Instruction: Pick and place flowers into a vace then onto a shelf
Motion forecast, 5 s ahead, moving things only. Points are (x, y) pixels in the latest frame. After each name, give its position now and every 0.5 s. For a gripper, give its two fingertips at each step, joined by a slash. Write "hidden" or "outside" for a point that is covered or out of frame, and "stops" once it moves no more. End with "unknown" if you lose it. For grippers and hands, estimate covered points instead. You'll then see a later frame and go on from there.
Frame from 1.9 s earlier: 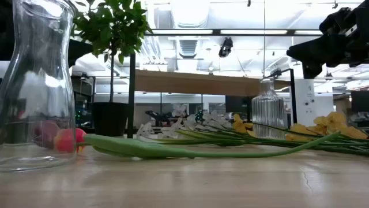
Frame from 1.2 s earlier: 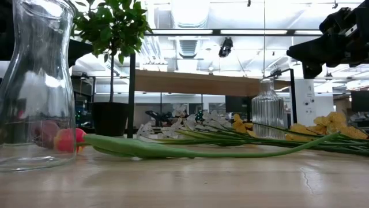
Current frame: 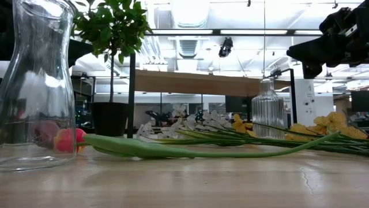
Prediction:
robot's right gripper: (288, 51)/(287, 53) (288, 51)/(287, 53) (288, 51)/(287, 53) (288, 51)/(287, 53) (288, 51)/(287, 53) (288, 51)/(287, 53) (288, 51)/(287, 53) (288, 49)/(286, 51) (281, 25)/(278, 32) (267, 45)/(269, 56) (290, 53)/(297, 63)

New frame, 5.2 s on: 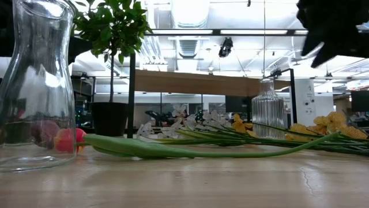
pink tulip: hidden hidden hidden hidden hidden hidden (314, 50) (280, 12) (273, 7) (266, 8) (259, 17)
robot's right gripper: (306, 59)/(314, 69) outside outside outside outside outside (307, 50)/(307, 51) outside (267, 1)/(268, 1) (264, 3)/(264, 3) (256, 13)/(256, 13)

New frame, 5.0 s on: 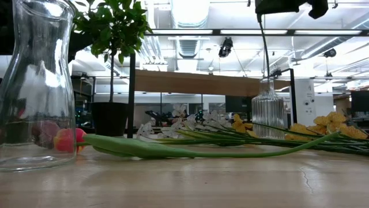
pink tulip: (259, 17) (252, 32) (255, 54) (255, 54) (255, 54) (255, 54) (255, 54) (255, 54) (255, 54) (254, 55) (253, 50)
yellow flower bunch: (326, 132) (326, 132) (326, 132) (326, 132) (326, 132) (327, 133) (324, 127) (316, 111) (308, 95) (277, 28) (288, 0)
robot's right gripper: (256, 13)/(256, 13) (248, 28)/(250, 29) (245, 17)/(255, 27) (264, 24)/(272, 41) (324, 96)/(336, 102) (341, 136)/(361, 136) (346, 151)/(364, 148) outside (320, 93)/(320, 93) (278, 26)/(278, 26) outside

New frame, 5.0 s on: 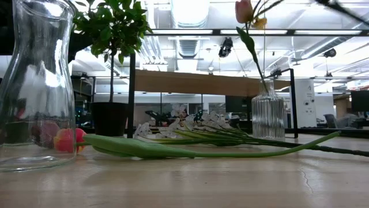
yellow flower bunch: (288, 0) (293, 0) (296, 0) (288, 0) (278, 0) (280, 0) (273, 0) (266, 0) (270, 0) (276, 0) (277, 0)
robot's right gripper: outside outside outside outside outside (281, 3)/(281, 3) (270, 1)/(271, 1) outside outside outside outside

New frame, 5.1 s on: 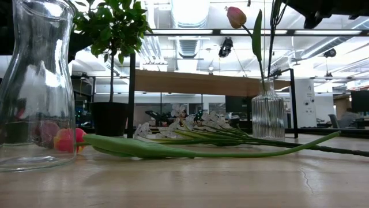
yellow flower bunch: (277, 0) (275, 12) (271, 30) (268, 42) stops
robot's right gripper: outside (272, 14)/(272, 14) (263, 30)/(264, 32) (270, 22)/(273, 30) outside/(300, 4) outside outside outside (243, 68)/(252, 74) (257, 121)/(266, 115) (278, 151)/(288, 142)

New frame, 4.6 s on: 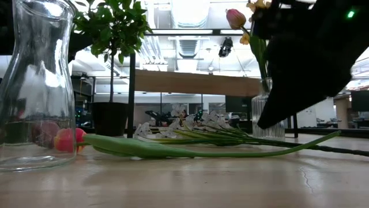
white flower bunch: (221, 133) (221, 133) (211, 129) (212, 64) (219, 9) (184, 0) (167, 0) (159, 0) (152, 0) stops
robot's left gripper: (87, 51)/(87, 51) (87, 51)/(87, 51) (87, 51)/(87, 51) (87, 51)/(87, 51) (87, 51)/(87, 51) (87, 51)/(87, 51) (87, 51)/(85, 49) (81, 14)/(65, 1) (100, 9)/outside outside outside
robot's right gripper: (260, 127)/(270, 121) (280, 153)/(289, 145) (281, 146)/(282, 146) (256, 78)/(256, 78) (231, 15)/(231, 16) outside outside outside/(165, 0) outside outside outside

